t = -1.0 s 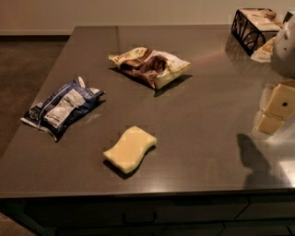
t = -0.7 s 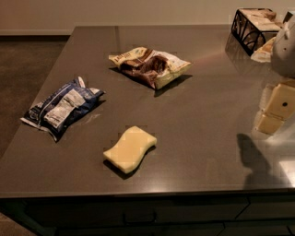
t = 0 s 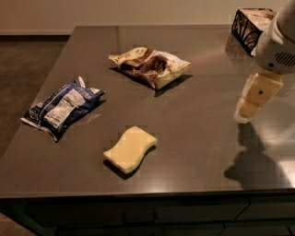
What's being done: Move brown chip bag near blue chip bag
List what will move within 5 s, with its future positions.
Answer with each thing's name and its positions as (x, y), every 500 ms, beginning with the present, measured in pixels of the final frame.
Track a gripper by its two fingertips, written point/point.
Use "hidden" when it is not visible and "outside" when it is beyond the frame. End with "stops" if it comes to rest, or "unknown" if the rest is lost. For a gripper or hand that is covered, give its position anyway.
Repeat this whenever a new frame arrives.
brown chip bag: (150, 67) (150, 67) (150, 67) (150, 67) (150, 67) (150, 67) (150, 67) (150, 67) (149, 65) (138, 61) (124, 57)
robot gripper: (241, 122)/(237, 116) (229, 101)/(226, 96) (216, 86)/(214, 82) (198, 78)/(196, 74) (178, 73)/(177, 69) (165, 72)/(165, 67) (155, 71)/(155, 66) (153, 73)/(154, 67) (156, 73)/(157, 68) (149, 68)/(151, 64) (139, 63)/(140, 59)

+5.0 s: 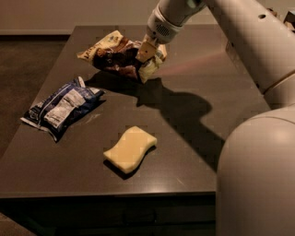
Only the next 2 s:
brown chip bag: (124, 57) (112, 59) (107, 61) (107, 65) (108, 73)
robot gripper: (139, 63)/(140, 59) (129, 65)/(130, 61) (124, 67)/(126, 64) (123, 71)/(124, 66) (121, 79)/(120, 70)

